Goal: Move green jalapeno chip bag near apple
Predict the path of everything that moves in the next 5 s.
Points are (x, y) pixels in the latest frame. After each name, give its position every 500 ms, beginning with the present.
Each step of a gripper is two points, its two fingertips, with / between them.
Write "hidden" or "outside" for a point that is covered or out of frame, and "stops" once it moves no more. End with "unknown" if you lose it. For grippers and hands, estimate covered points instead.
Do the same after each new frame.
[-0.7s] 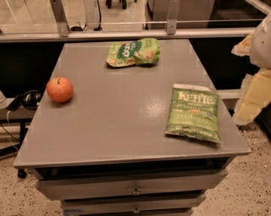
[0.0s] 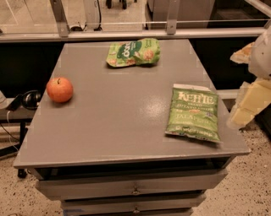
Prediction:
green Kettle jalapeno chip bag: (194, 113) (194, 113) (194, 113) (194, 113) (195, 110) (189, 103) (173, 94) (151, 88) (127, 87) (106, 87) (98, 88)
robot gripper: (231, 58)/(230, 126) (222, 76)/(214, 135) (212, 90)/(202, 136) (203, 103)/(192, 134) (195, 113)/(188, 128) (189, 106)/(184, 117) (175, 96)/(169, 105) (154, 88)/(148, 97) (130, 86)/(124, 95) (110, 86)/(104, 95) (101, 87)/(95, 96)

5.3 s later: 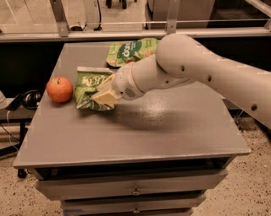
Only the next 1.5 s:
green Kettle jalapeno chip bag: (95, 89) (94, 92) stops
robot gripper: (97, 88)/(91, 97) (95, 87)/(89, 106) (101, 75)/(91, 113) (106, 64)/(94, 116)

